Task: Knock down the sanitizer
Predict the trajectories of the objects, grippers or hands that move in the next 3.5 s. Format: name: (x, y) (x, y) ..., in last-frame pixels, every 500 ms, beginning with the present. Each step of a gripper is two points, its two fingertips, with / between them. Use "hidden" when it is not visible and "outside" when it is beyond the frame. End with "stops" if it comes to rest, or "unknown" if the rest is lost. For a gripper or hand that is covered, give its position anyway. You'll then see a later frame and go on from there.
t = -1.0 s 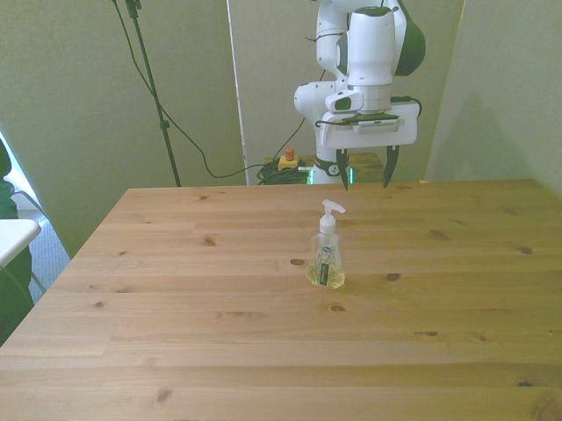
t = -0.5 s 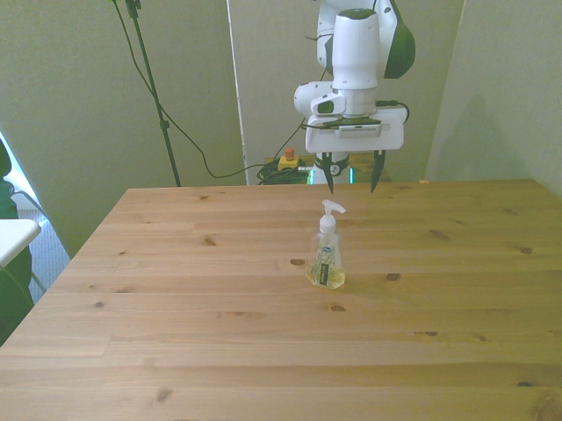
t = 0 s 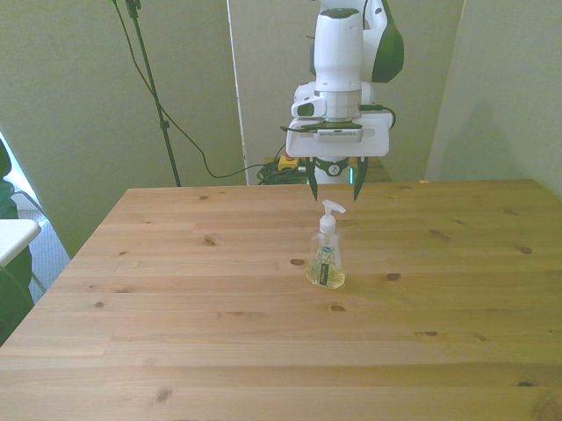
clear sanitizer pump bottle: (327, 253) (327, 253) (327, 253) (328, 261) (331, 297) (332, 311) (332, 324) (333, 332)
robot gripper: (316, 201)/(355, 201) (316, 222)/(339, 224) (325, 237)/(332, 237) (327, 250)/(330, 250) (313, 266)/(315, 266) (314, 277)/(316, 277) (315, 289)/(317, 289) (315, 296)/(318, 296)

